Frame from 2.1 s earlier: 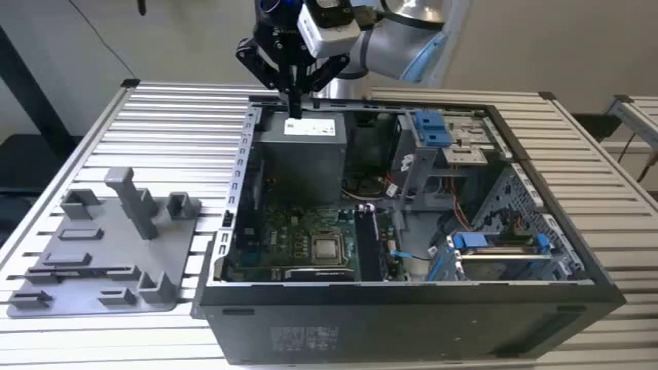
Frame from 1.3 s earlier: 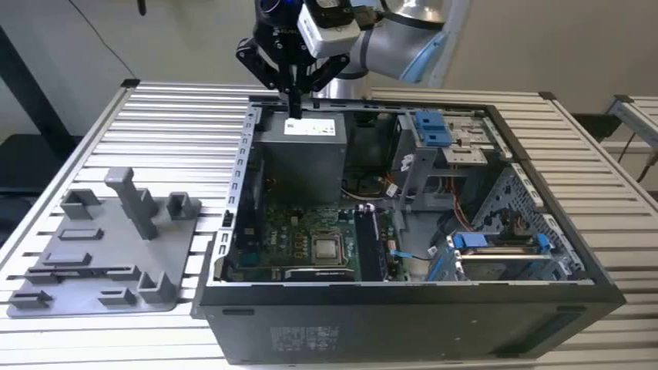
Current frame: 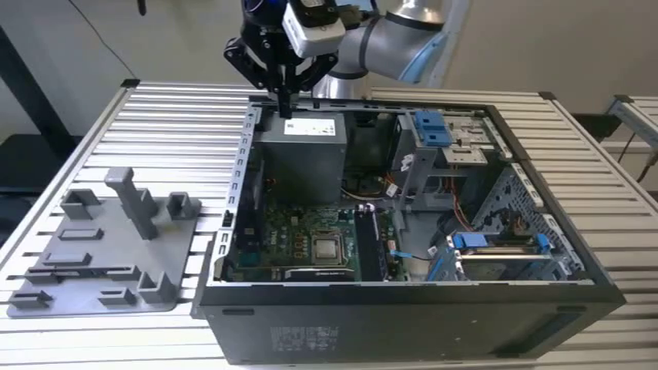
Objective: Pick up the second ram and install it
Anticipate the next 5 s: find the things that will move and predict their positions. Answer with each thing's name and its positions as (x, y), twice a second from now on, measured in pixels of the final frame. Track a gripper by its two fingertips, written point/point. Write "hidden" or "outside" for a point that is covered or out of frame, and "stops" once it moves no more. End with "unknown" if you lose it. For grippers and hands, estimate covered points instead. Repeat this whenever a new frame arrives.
black robot gripper: (283, 117)/(289, 117) (275, 117)/(281, 117) (265, 117)/(271, 117) (255, 116)/(261, 116) (247, 116)/(253, 116) (238, 116)/(244, 116) (230, 116)/(236, 116) (220, 116)/(226, 116) (209, 116)/(215, 116) (196, 116)/(202, 116) (180, 116)/(186, 116)

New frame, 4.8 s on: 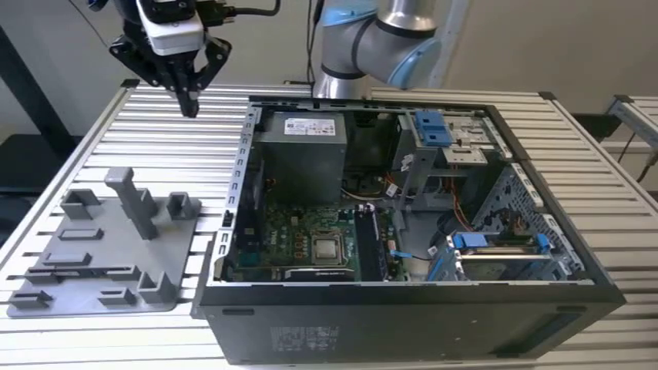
black robot gripper: (187, 116)/(193, 116) (169, 116)/(175, 116) (151, 117)/(157, 117) (134, 118)/(140, 118) (120, 120)/(126, 120) (106, 122)/(113, 122) (93, 124)/(99, 124) (80, 125)/(86, 125) (69, 127)/(75, 127) (59, 128)/(66, 128) (54, 131)/(60, 131)

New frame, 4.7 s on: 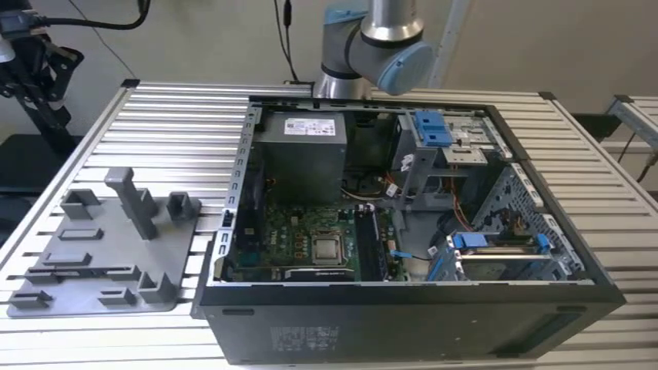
black robot gripper: (56, 128)/(62, 128) (52, 133)/(58, 133) (49, 138)/(55, 138) (45, 143)/(51, 143) (40, 148)/(46, 148) (38, 151)/(44, 151) (37, 153)/(43, 153) (33, 159)/(39, 159) (30, 165)/(36, 165) (26, 171)/(32, 171) (22, 178)/(28, 178)

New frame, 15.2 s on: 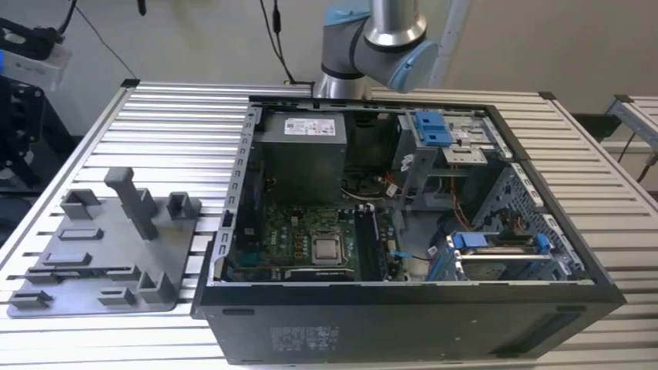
black robot gripper: (27, 187)/(32, 183) (29, 188)/(34, 184) (32, 188)/(37, 184) (34, 189)/(38, 185) (36, 190)/(40, 186) (36, 191)/(40, 186) (34, 193)/(42, 184) (30, 197)/(46, 180) (26, 201)/(50, 176) stops

